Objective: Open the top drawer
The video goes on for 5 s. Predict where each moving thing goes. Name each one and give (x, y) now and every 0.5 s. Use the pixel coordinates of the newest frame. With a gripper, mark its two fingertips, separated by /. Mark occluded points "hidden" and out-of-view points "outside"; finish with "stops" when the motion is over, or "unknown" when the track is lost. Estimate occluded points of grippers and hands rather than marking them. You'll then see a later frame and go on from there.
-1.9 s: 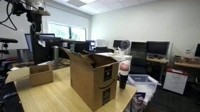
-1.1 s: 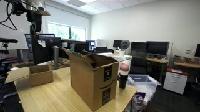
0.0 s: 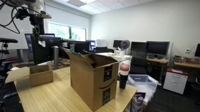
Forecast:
gripper: (40, 40)/(37, 41) (46, 45)/(42, 45) (53, 49)/(50, 49) (60, 54)/(57, 54) (63, 54)/(60, 54) (64, 55)/(62, 55) (68, 59)/(65, 59) (71, 61)/(68, 60) (73, 63)/(70, 62) (73, 64)/(69, 63) (72, 65)/(70, 64)

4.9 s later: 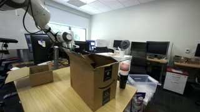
small translucent white drawer: hidden hidden hidden hidden (72, 64) (70, 64) (70, 64) (68, 64) stops
gripper: (72, 65)/(70, 64) (73, 65)/(71, 64) (73, 65)/(72, 65) (70, 65)/(70, 65) (66, 66)/(66, 66) (64, 67)/(63, 67) (63, 67)/(62, 67) (63, 68)/(62, 67) (62, 68)/(61, 68) (59, 71)/(58, 70) (59, 67)/(57, 66)

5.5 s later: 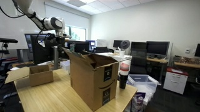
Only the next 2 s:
gripper: (63, 56)/(60, 55) (65, 51)/(62, 51) (66, 50)/(63, 50) stops

